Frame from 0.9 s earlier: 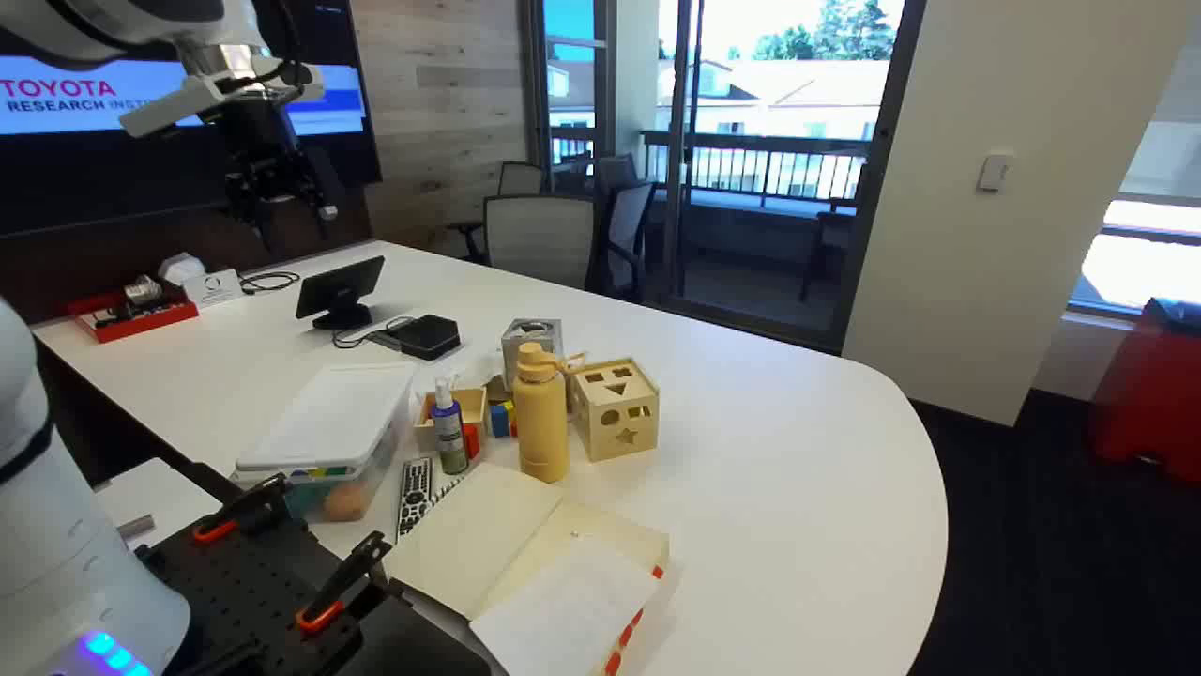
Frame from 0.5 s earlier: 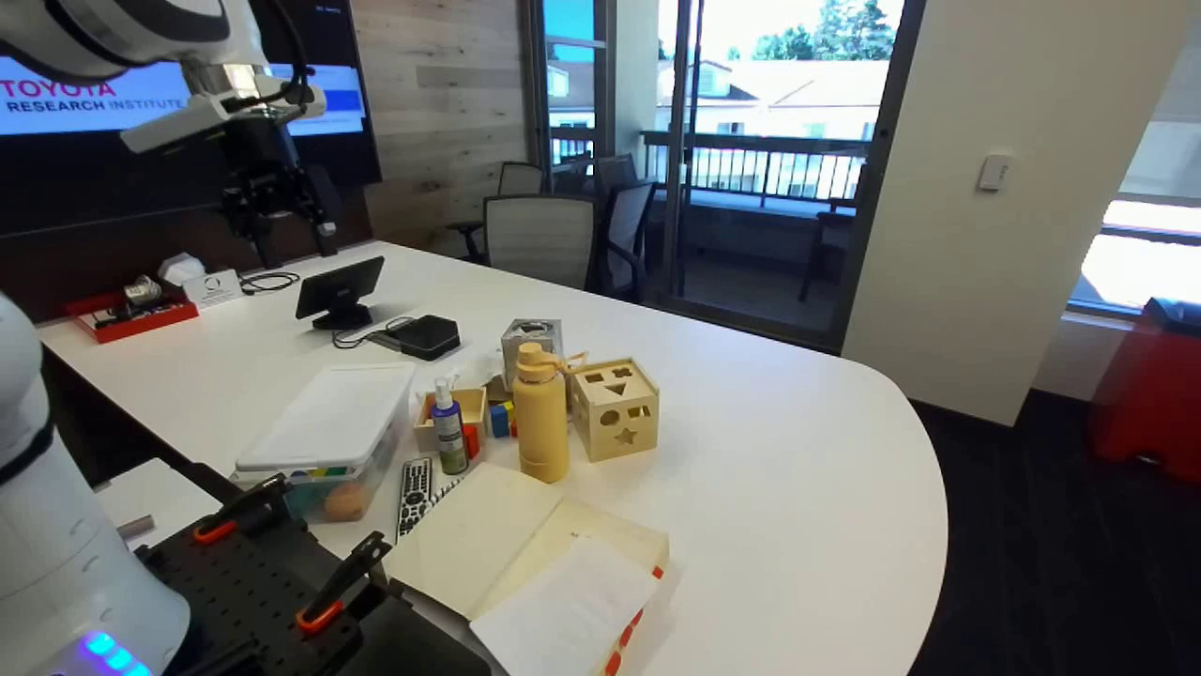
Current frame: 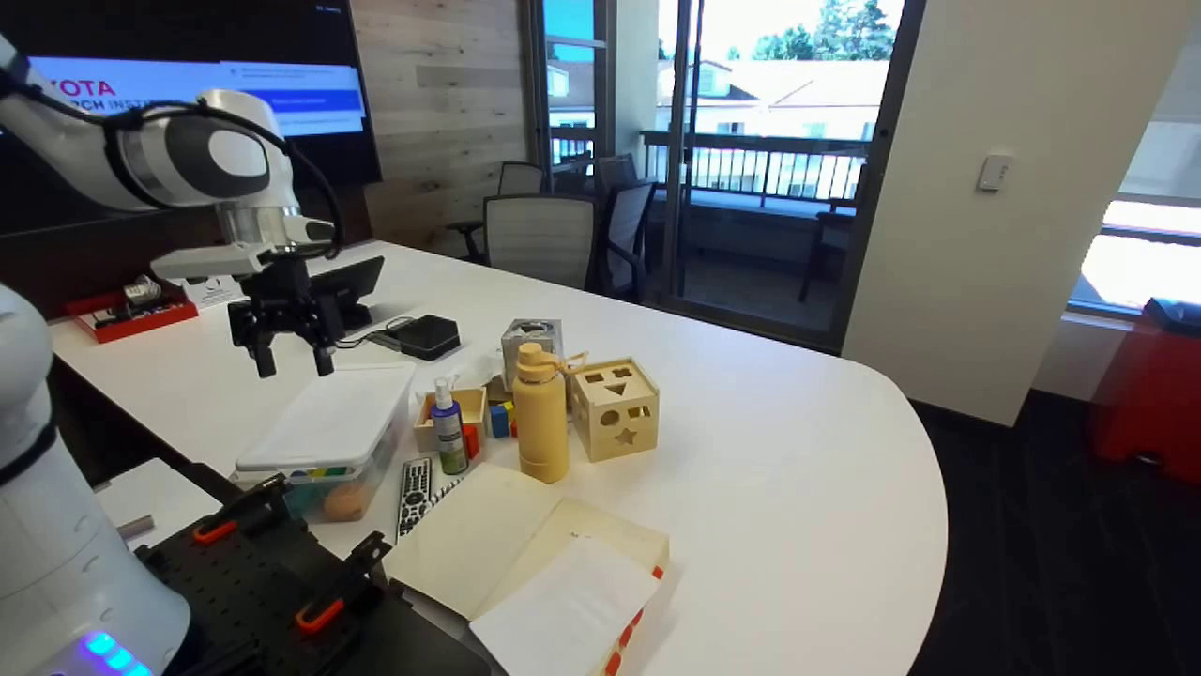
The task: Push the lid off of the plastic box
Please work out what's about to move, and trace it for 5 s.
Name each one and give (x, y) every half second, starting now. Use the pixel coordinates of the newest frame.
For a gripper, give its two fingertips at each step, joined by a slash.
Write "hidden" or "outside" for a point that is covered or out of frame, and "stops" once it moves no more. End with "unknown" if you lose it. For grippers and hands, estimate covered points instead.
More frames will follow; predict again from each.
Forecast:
gripper: (327, 371)/(272, 372) (311, 451)/(256, 447) (301, 485)/(244, 479) (299, 486)/(242, 481) (302, 479)/(245, 474) (303, 474)/(247, 470) (305, 467)/(249, 463) (307, 465)/(251, 461) (308, 465)/(253, 461) (313, 456)/(259, 453) (318, 456)/(265, 452)

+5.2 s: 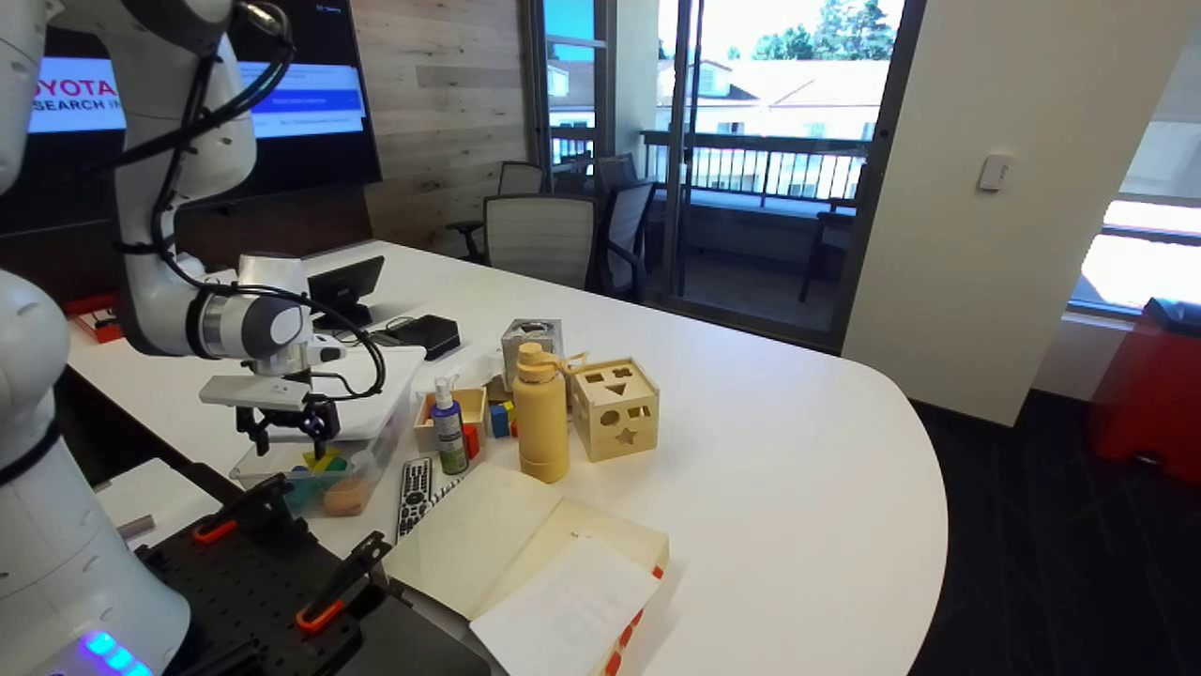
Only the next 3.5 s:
gripper: (321, 454)/(268, 451) (323, 451)/(272, 448) (326, 446)/(275, 443) (328, 440)/(278, 436) (333, 439)/(284, 435) (347, 454)/(299, 447) (357, 430)/(308, 425) (362, 372)/(311, 371)

